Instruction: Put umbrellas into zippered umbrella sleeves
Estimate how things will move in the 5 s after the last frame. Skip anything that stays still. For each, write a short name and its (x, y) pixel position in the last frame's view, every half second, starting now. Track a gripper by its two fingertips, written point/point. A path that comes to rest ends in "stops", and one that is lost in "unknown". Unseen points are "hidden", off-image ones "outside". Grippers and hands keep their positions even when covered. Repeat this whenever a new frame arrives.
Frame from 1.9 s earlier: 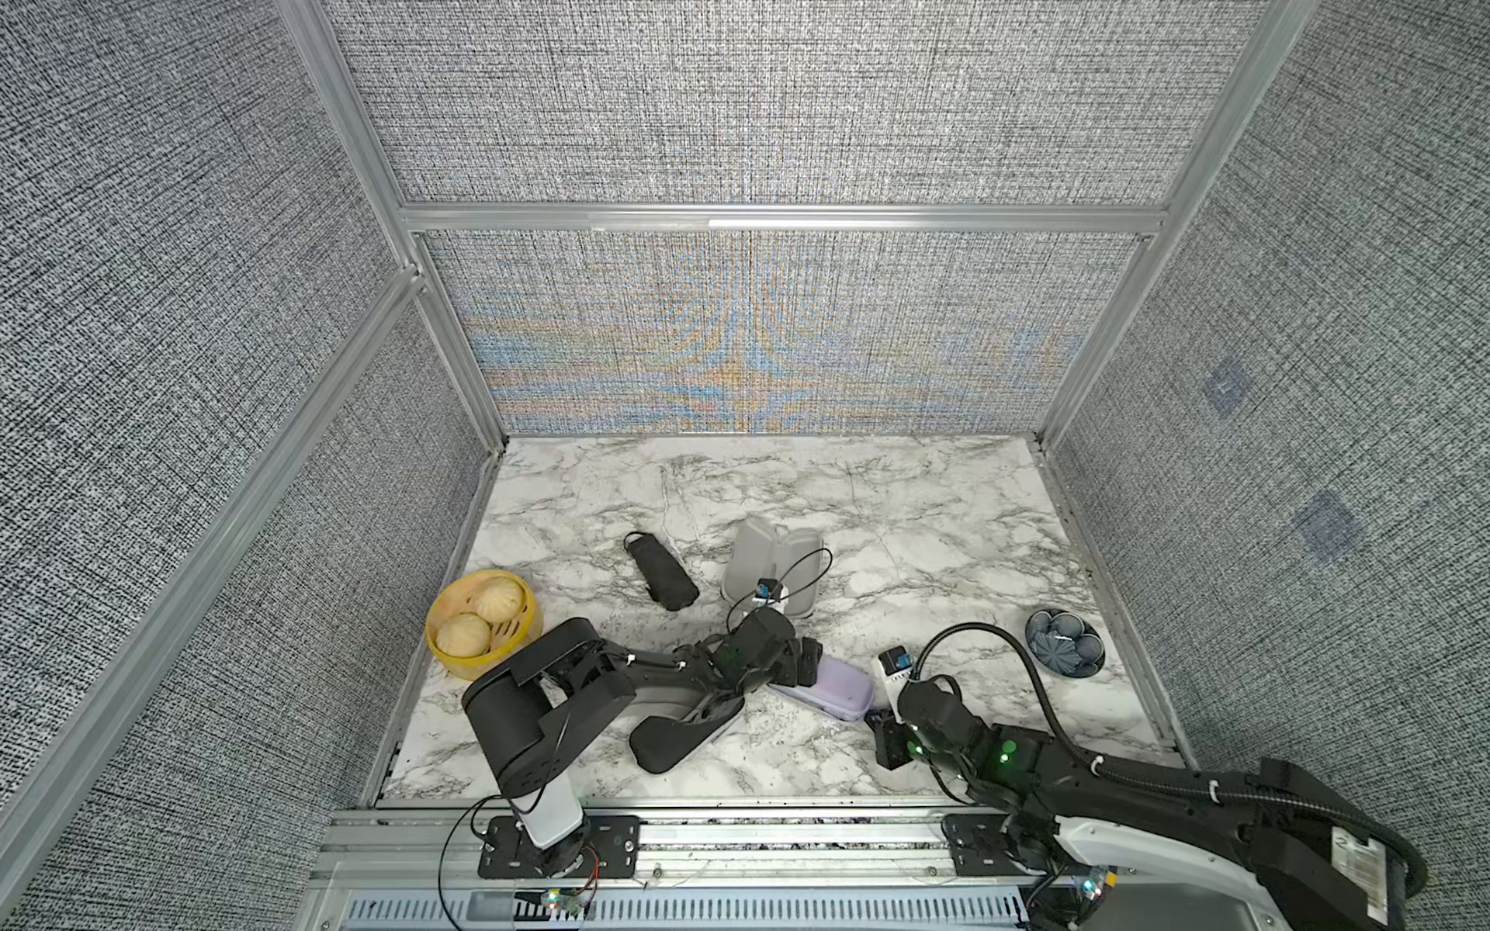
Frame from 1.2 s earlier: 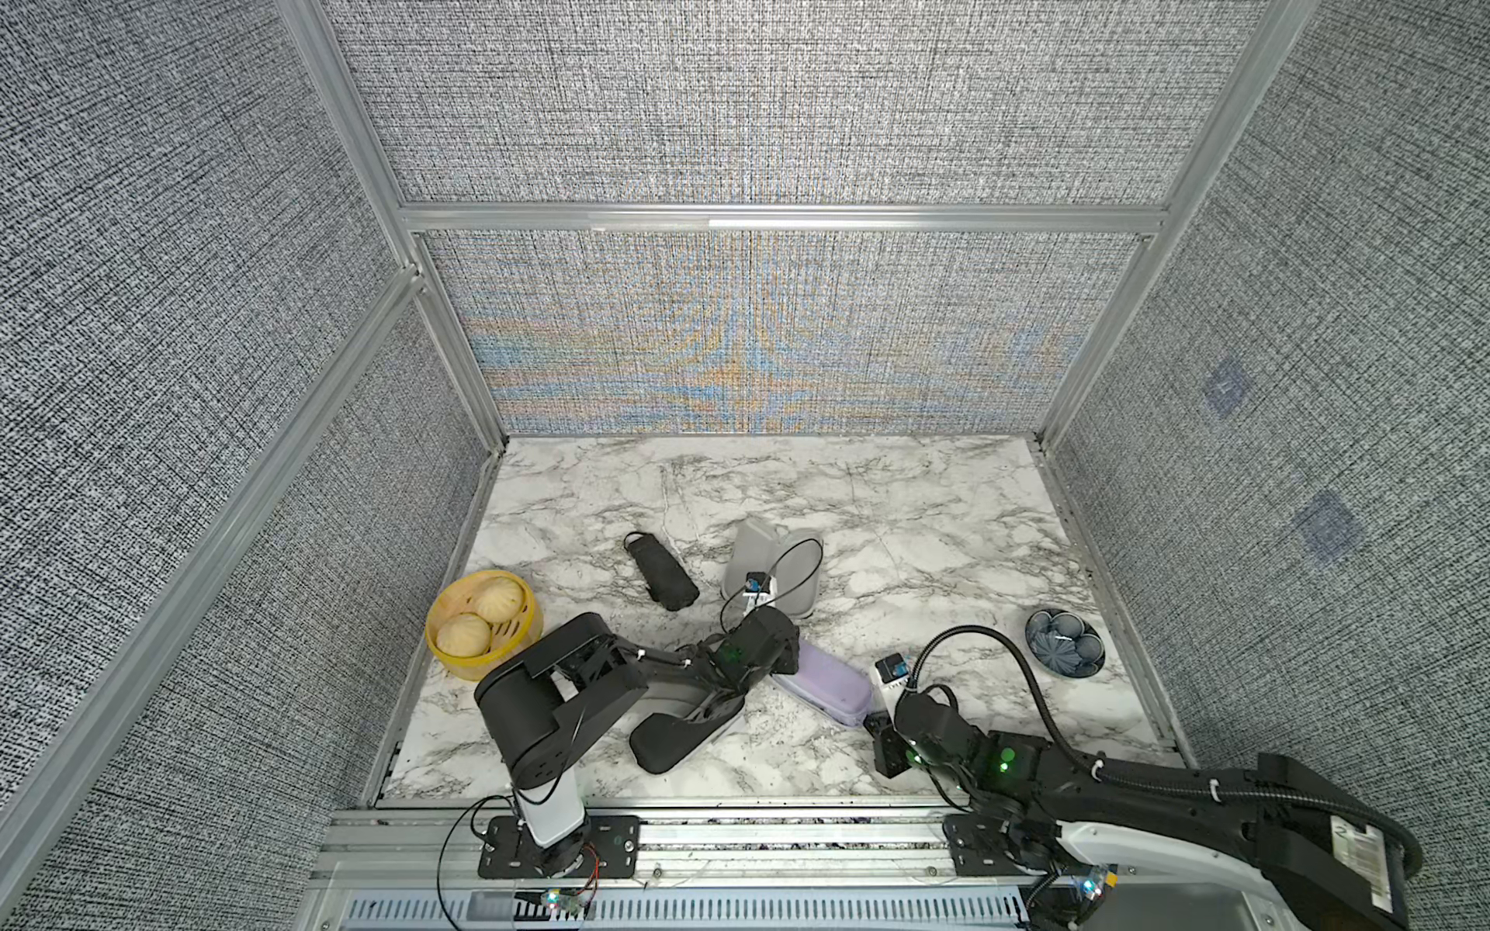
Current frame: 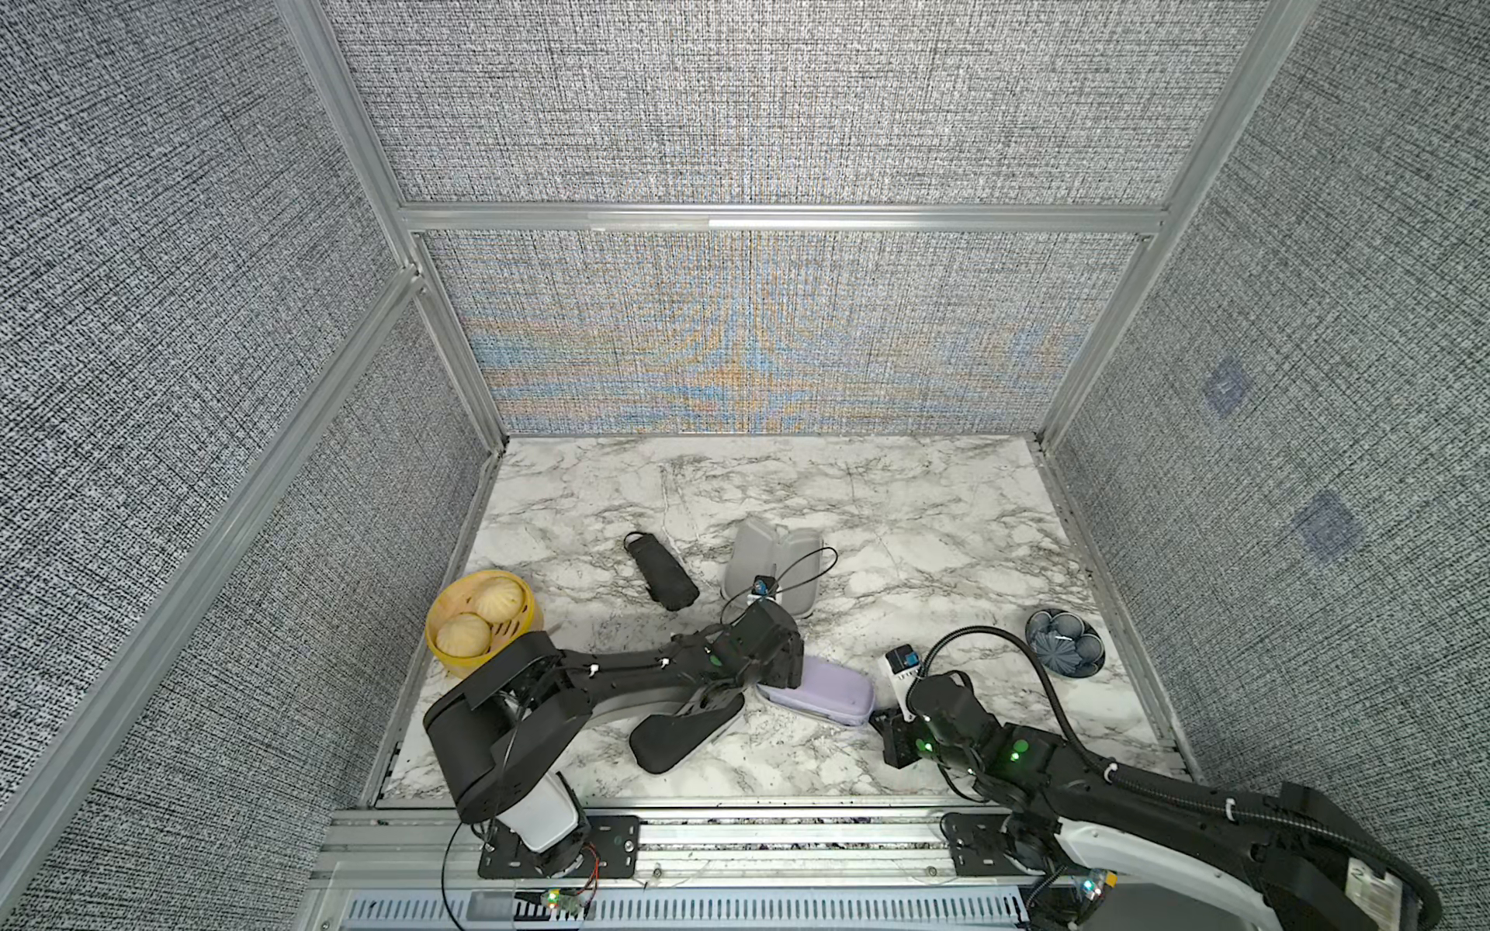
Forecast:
robot's left gripper: (756, 643)/(801, 652) (770, 629)/(810, 658) (815, 655)/(832, 694) (825, 674)/(837, 708) (833, 678)/(842, 701) (832, 678)/(841, 697) (823, 672)/(848, 717) (766, 644)/(815, 676) (756, 623)/(806, 651) (780, 626)/(827, 653) (806, 641)/(845, 667)
robot's right gripper: (870, 716)/(871, 716) (863, 709)/(864, 708) (860, 710)/(860, 710) (859, 711)/(860, 711) (862, 710)/(863, 709) (852, 724)/(853, 724) (845, 718)/(846, 717) (854, 686)/(855, 686) (866, 673)/(867, 673) (866, 675)/(867, 675) (865, 685)/(866, 685)

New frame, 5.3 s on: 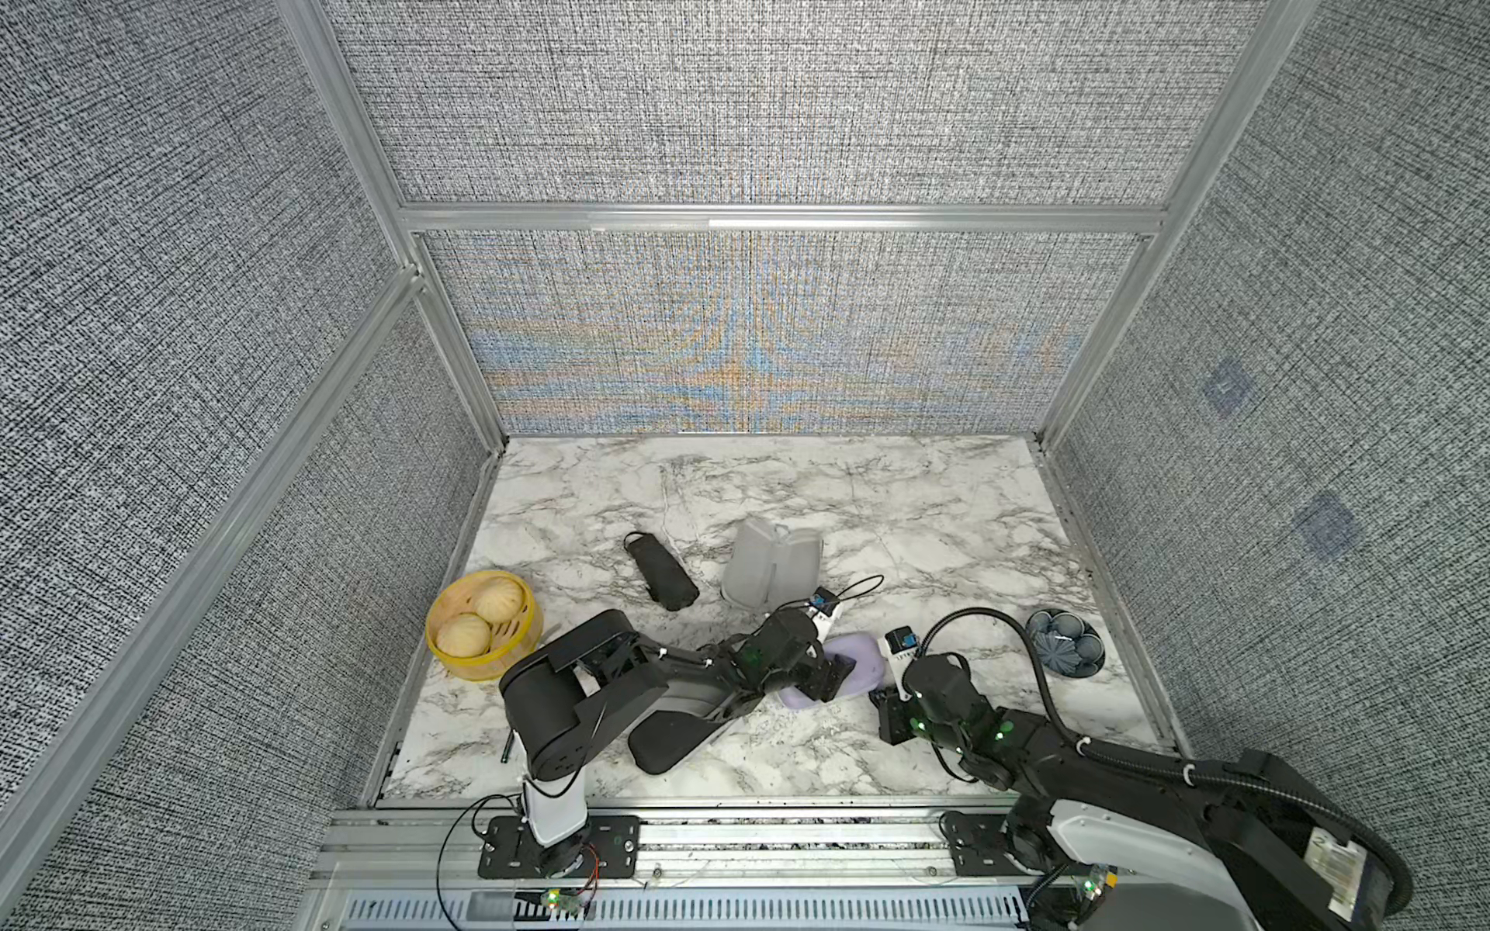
robot's left gripper: (814, 646)/(848, 670) (820, 646)/(852, 666) (799, 650)/(833, 665) (788, 659)/(834, 681) (811, 664)/(844, 682) (820, 661)/(850, 673) (810, 659)/(838, 665) (789, 655)/(835, 666) (792, 611)/(842, 629) (787, 620)/(831, 639) (796, 626)/(826, 636)
robot's right gripper: (868, 697)/(869, 697) (829, 713)/(830, 713) (813, 713)/(814, 713) (850, 699)/(850, 699) (846, 699)/(847, 698) (830, 733)/(831, 732) (797, 742)/(797, 742) (830, 743)/(831, 743) (869, 730)/(869, 729) stops

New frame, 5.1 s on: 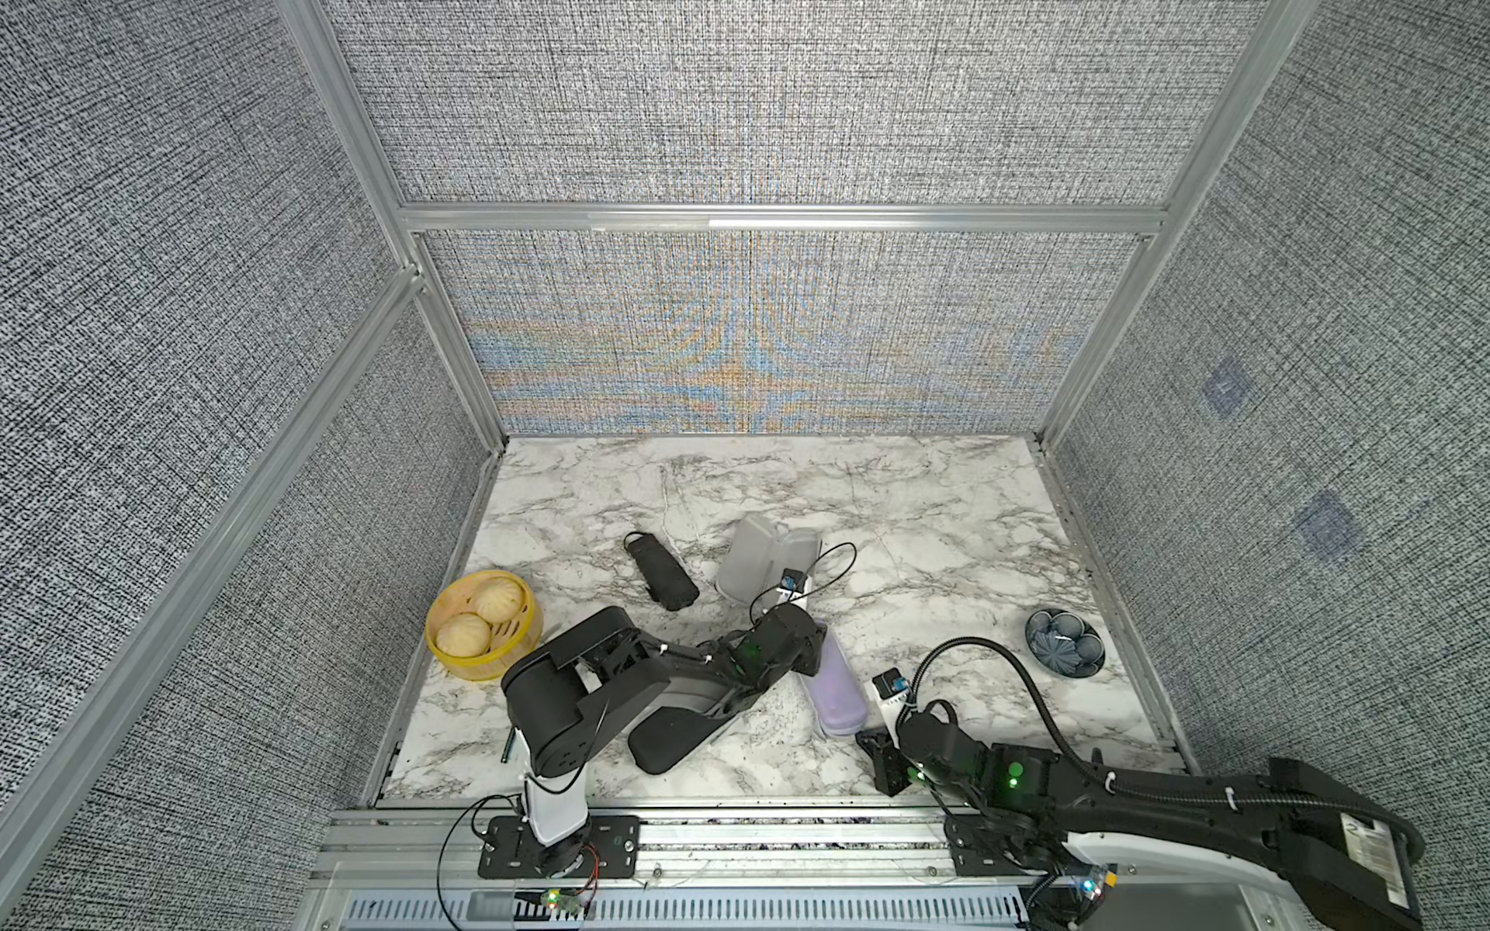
robot's left gripper: (798, 626)/(823, 633) (805, 628)/(827, 633) (800, 631)/(819, 635) (766, 646)/(801, 652) (760, 638)/(810, 647) (774, 645)/(808, 650) (785, 641)/(804, 642) (780, 653)/(800, 655) (771, 679)/(793, 685) (745, 667)/(800, 684) (679, 607)/(741, 612)
robot's right gripper: (858, 741)/(859, 741) (847, 754)/(847, 753) (838, 750)/(839, 750) (864, 729)/(865, 728) (858, 718)/(859, 717) (857, 734)/(858, 734) (838, 745)/(839, 744) (835, 745)/(836, 744) (872, 725)/(873, 725) (876, 724)/(901, 715) (861, 653)/(917, 639)

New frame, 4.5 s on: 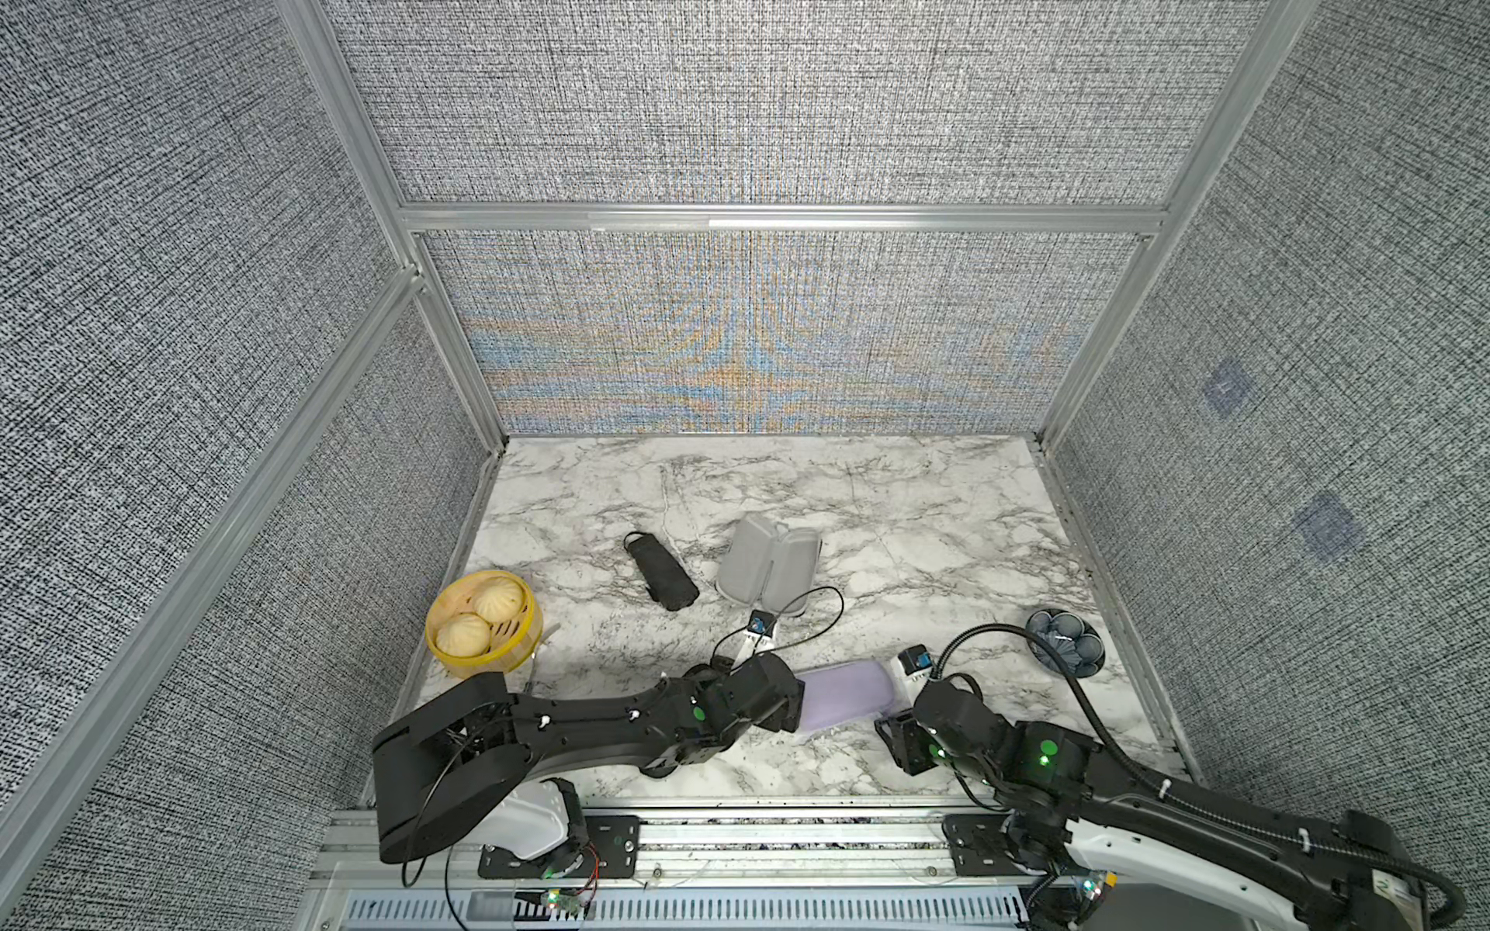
black folded umbrella: (661, 570) (661, 570) (661, 570) (661, 570) (668, 575) (694, 578) (737, 570) stops
robot's left gripper: (745, 667)/(800, 684) (679, 607)/(741, 612) (630, 572)/(683, 562) (639, 575)/(689, 569) (664, 567)/(691, 563) (692, 561)/(713, 561) (739, 556)/(760, 559) (737, 554)/(756, 560) (732, 557)/(751, 562) (745, 550)/(764, 556) (727, 552)/(747, 557)
robot's right gripper: (876, 724)/(901, 715) (861, 653)/(917, 639) (826, 578)/(878, 568) (816, 587)/(866, 574) (816, 591)/(864, 577) (813, 597)/(861, 584) (815, 597)/(862, 584) (817, 599)/(865, 586) (808, 600)/(854, 588) stops

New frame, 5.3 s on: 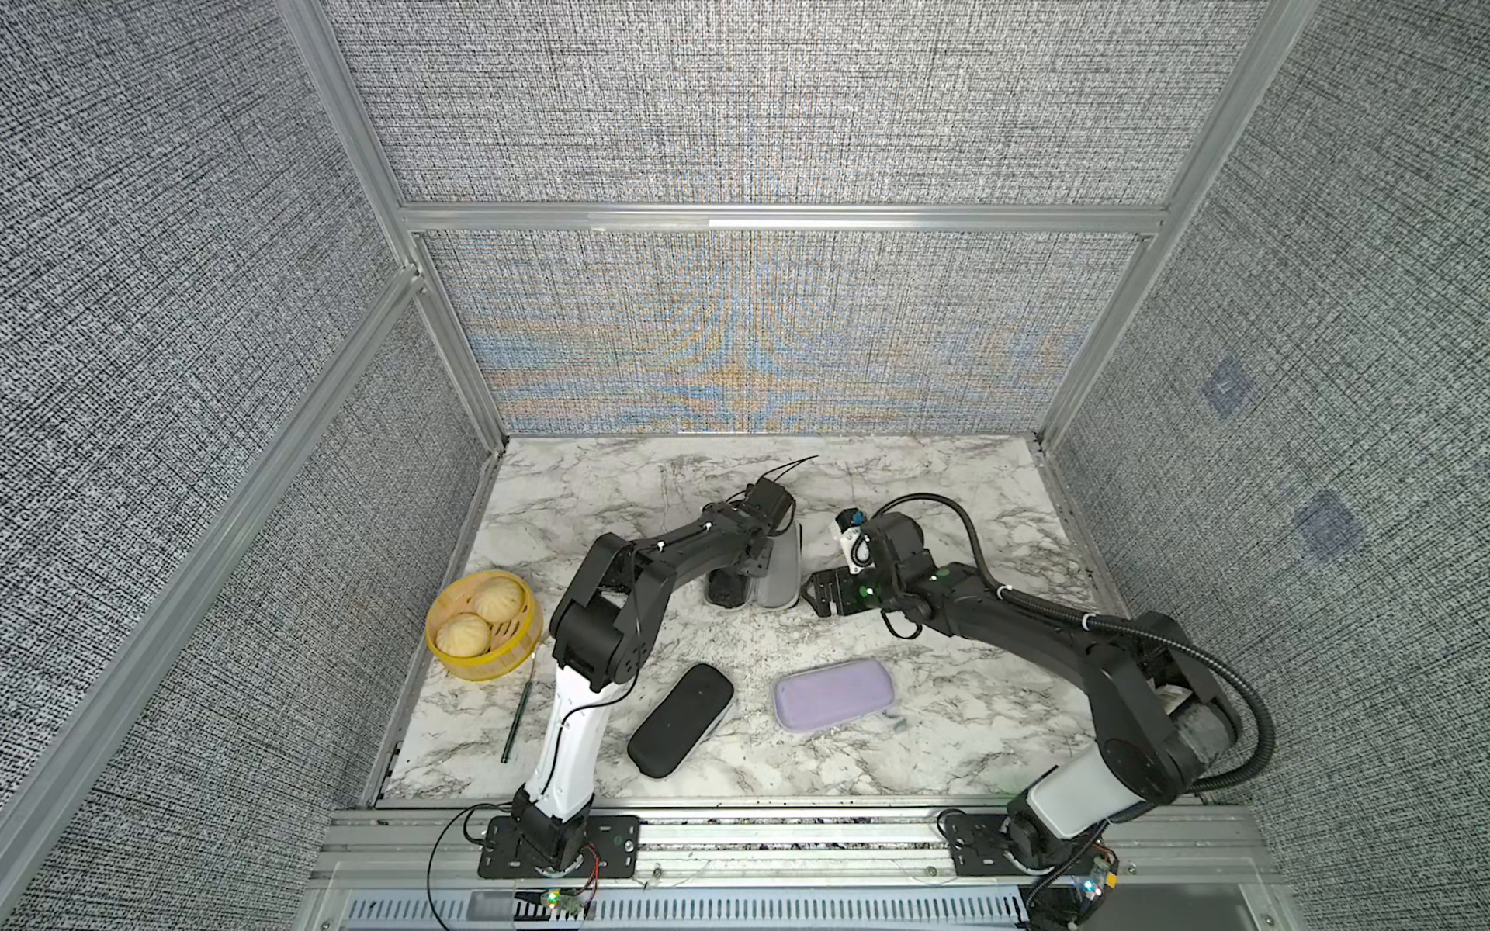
black sleeve with grey lining: (757, 561) (753, 561) (748, 560) (739, 559) (726, 561) (723, 563) stops
robot's left gripper: (725, 552)/(748, 558) (704, 547)/(746, 555) (703, 556)/(747, 556) (689, 559)/(737, 555) (661, 565)/(713, 556) (689, 564)/(723, 555) (698, 570)/(713, 564) (699, 570)/(711, 564) (694, 570)/(723, 558) (696, 569)/(725, 558) (707, 568)/(716, 563)
robot's right gripper: (805, 590)/(850, 580) (813, 572)/(853, 567) (801, 562)/(838, 558) (779, 559)/(810, 556) (734, 567)/(768, 559) (737, 571)/(771, 565) (717, 569)/(743, 571) (716, 562)/(726, 564) (714, 562)/(719, 562) (714, 570)/(717, 571) (714, 578)/(724, 580)

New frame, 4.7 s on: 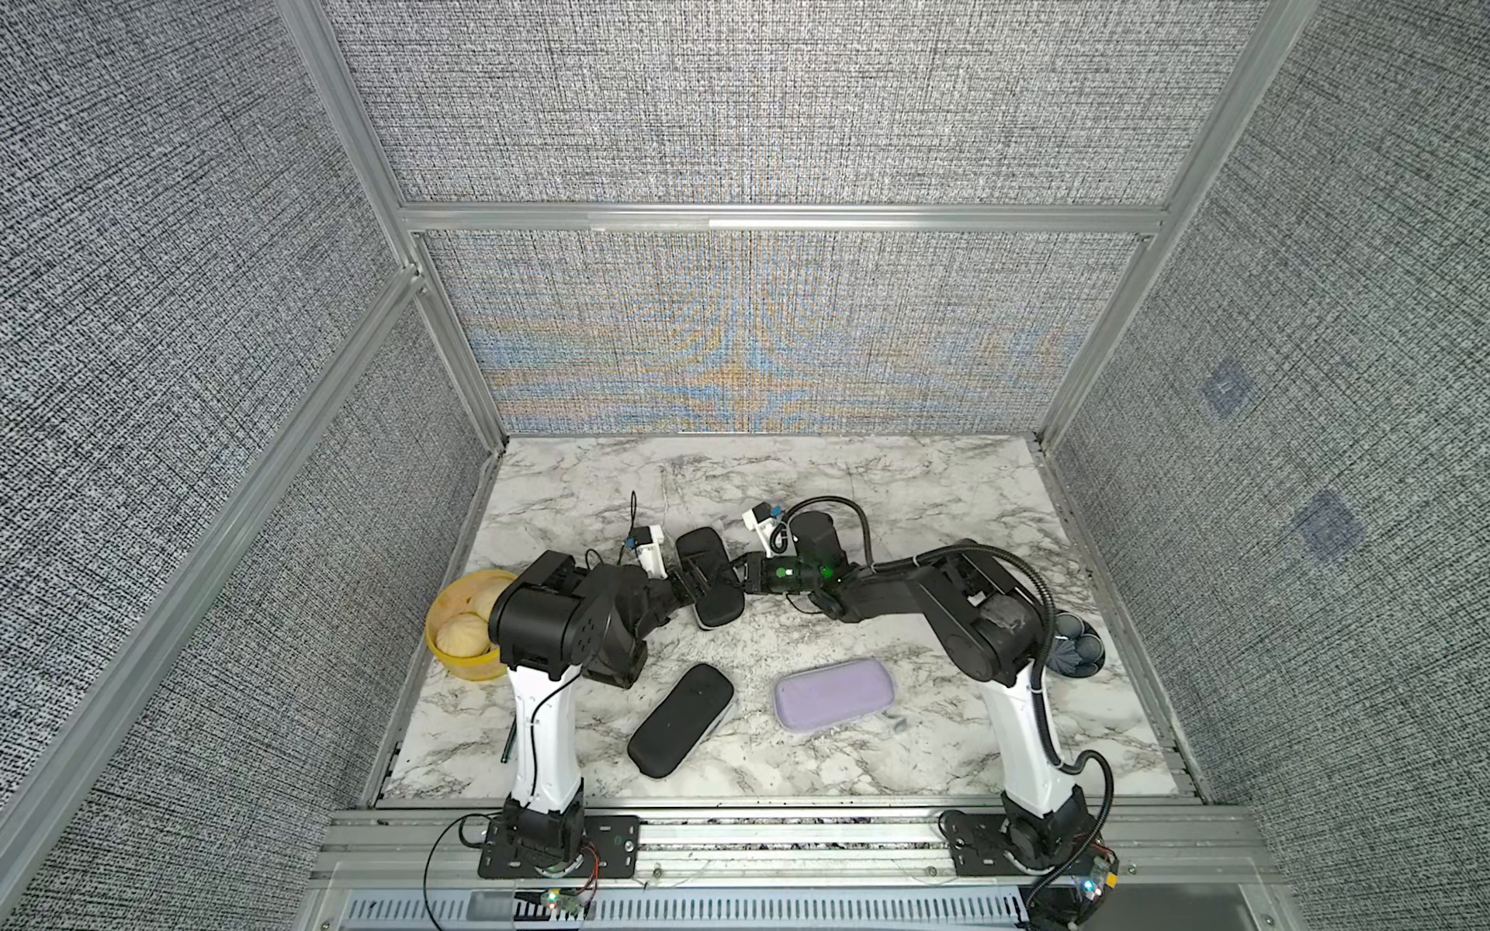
black sleeve with grey lining: (710, 575) (724, 570) (738, 565) (751, 566) (752, 583) (750, 594) (745, 594) (739, 592) (735, 585) (733, 570) (735, 573)
robot's left gripper: (702, 566)/(721, 557) (716, 564)/(722, 561) (736, 550)/(743, 548) (754, 538)/(762, 538) (755, 559)/(764, 560) (752, 567)/(762, 568) (749, 569)/(759, 569) (743, 565)/(753, 565) (735, 562)/(745, 561) stops
robot's right gripper: (713, 571)/(716, 572) (718, 578)/(734, 579) (763, 555)/(795, 548) (801, 581)/(822, 558) (776, 587)/(788, 561) (775, 582)/(778, 576) (767, 617)/(768, 616) (753, 648)/(754, 647) (731, 657)/(732, 656) (728, 630)/(728, 629) (746, 628)/(747, 627)

